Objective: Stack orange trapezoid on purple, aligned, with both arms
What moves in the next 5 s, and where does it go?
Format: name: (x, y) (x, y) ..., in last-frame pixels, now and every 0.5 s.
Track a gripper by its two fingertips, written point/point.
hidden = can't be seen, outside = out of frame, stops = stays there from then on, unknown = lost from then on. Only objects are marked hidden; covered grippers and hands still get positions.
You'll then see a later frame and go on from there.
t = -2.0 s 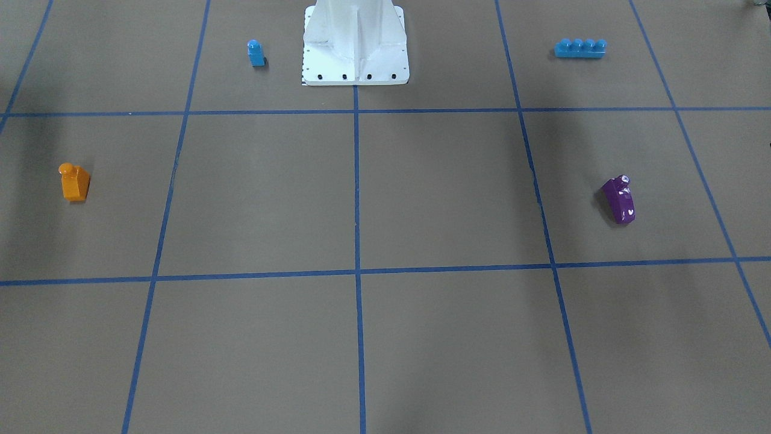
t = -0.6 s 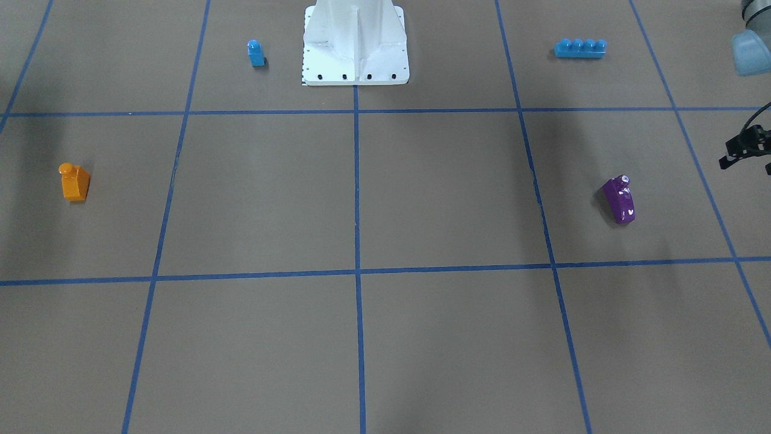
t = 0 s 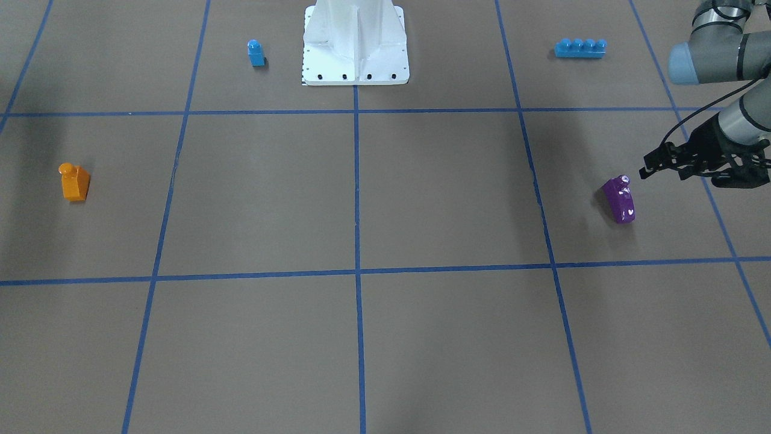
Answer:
purple trapezoid block: (619, 199) (619, 199) (619, 199) (612, 199) (564, 201) (505, 201) (387, 194) (374, 203) (361, 212) (351, 220) (354, 220)
robot's left gripper: (680, 177)/(643, 176) (639, 175)/(605, 176) (628, 191)/(594, 191) (625, 196)/(600, 197) (599, 194)/(585, 194) (508, 191)/(492, 191) (395, 186)/(378, 186) (357, 206)/(341, 205) (356, 211)/(341, 211) (359, 214)/(344, 214) (362, 216)/(346, 215)

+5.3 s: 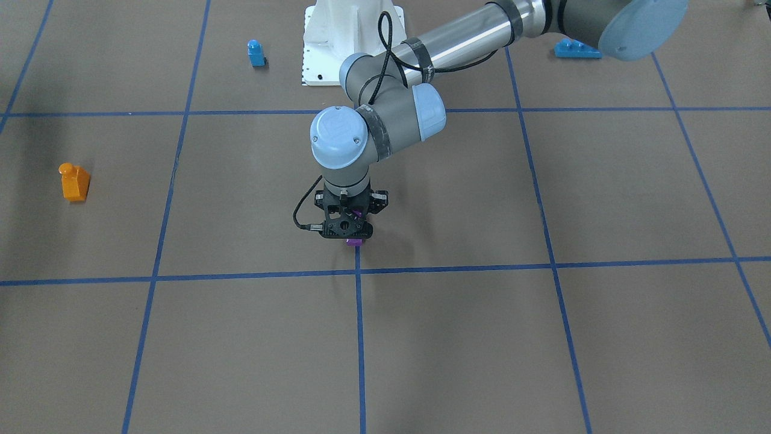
orange trapezoid block: (75, 182) (75, 182) (75, 182) (75, 182) (75, 182) (75, 182) (75, 182) (75, 182) (75, 182) (83, 187) (94, 194)
robot's left gripper: (363, 216)/(348, 215) (364, 216)/(349, 215) (365, 216)/(350, 215) (367, 215)/(350, 215) (376, 213)/(334, 212) (406, 199)/(360, 198) (471, 186)/(427, 185) (478, 185)/(434, 185) stops
robot's right gripper: outside outside outside outside outside outside (26, 181)/outside (81, 185)/(37, 190) (100, 182)/(59, 188) (99, 181)/(72, 185) (96, 179)/(81, 182)

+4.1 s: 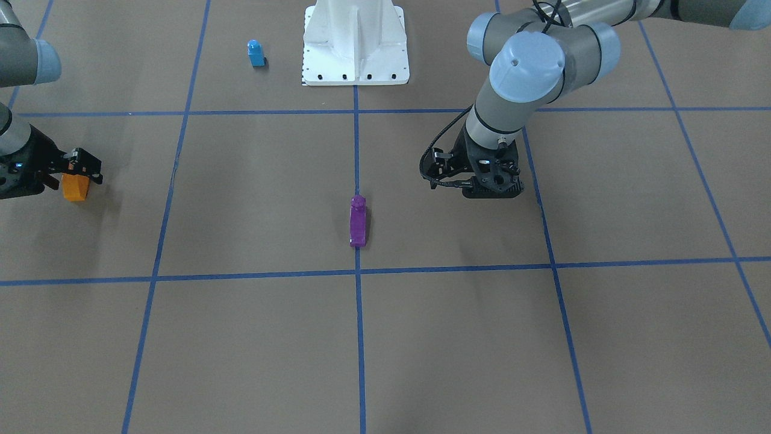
orange trapezoid block: (75, 182) (86, 189) (97, 196) (166, 199) (259, 200) (352, 201) (363, 202) stops
robot's left gripper: (478, 185)/(434, 184) (478, 185)/(434, 185) (495, 186)/(451, 185) (555, 188)/(511, 182) (577, 186)/(532, 180) stops
robot's right gripper: (103, 182)/(62, 187) (95, 180)/(76, 183) (103, 185)/(88, 188) (180, 217)/(163, 220) (329, 207)/(312, 208) (374, 200)/(357, 200) (370, 204)/(353, 204) stops

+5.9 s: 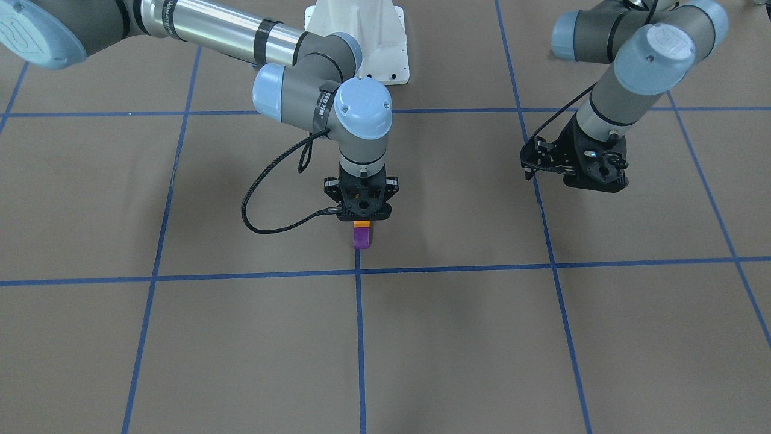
robot's left gripper: (574, 183)/(529, 176) (574, 182)/(529, 175) (574, 181)/(529, 174) (574, 180)/(529, 173) (593, 181)/(547, 174) (686, 176)/(638, 168) outside/(737, 161) outside outside outside outside
robot's right gripper: (370, 208)/(354, 208) (370, 208)/(354, 209) (374, 207)/(350, 207) (385, 203)/(342, 204) (319, 193)/(272, 193) (143, 205)/(91, 207) outside outside outside outside outside

